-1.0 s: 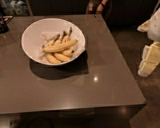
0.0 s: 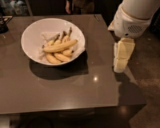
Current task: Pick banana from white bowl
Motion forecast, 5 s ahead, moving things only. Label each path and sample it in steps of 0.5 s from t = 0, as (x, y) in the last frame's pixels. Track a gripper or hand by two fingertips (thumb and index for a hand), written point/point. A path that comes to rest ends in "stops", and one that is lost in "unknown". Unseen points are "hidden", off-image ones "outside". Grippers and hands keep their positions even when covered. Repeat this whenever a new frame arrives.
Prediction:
robot gripper: (118, 71)/(109, 29) (109, 70)/(98, 29) (102, 67)/(94, 26) (88, 61)/(82, 24) (76, 56)/(72, 22) (69, 53)/(67, 23) (65, 50)/(64, 26) (63, 52)/(63, 32) (62, 54)/(62, 38) (62, 52)/(62, 43) (61, 52)/(62, 44)
human hand on the left: (70, 12)/(70, 14) (72, 12)/(72, 14) (72, 12)/(72, 14) (72, 12)/(71, 14) (54, 3)/(51, 5) outside outside outside outside outside outside
human hand on the right: outside outside outside (60, 1)/(59, 3) (60, 1)/(59, 3) outside (80, 8)/(79, 12) (78, 9)/(77, 13) (76, 11)/(76, 14) (78, 12)/(79, 14) (79, 13)/(79, 14)

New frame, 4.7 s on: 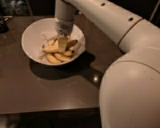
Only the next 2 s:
robot gripper: (62, 52)/(62, 44) (61, 52)/(62, 44) (61, 52)/(63, 44) (62, 53)/(63, 45) (61, 56)/(62, 47)

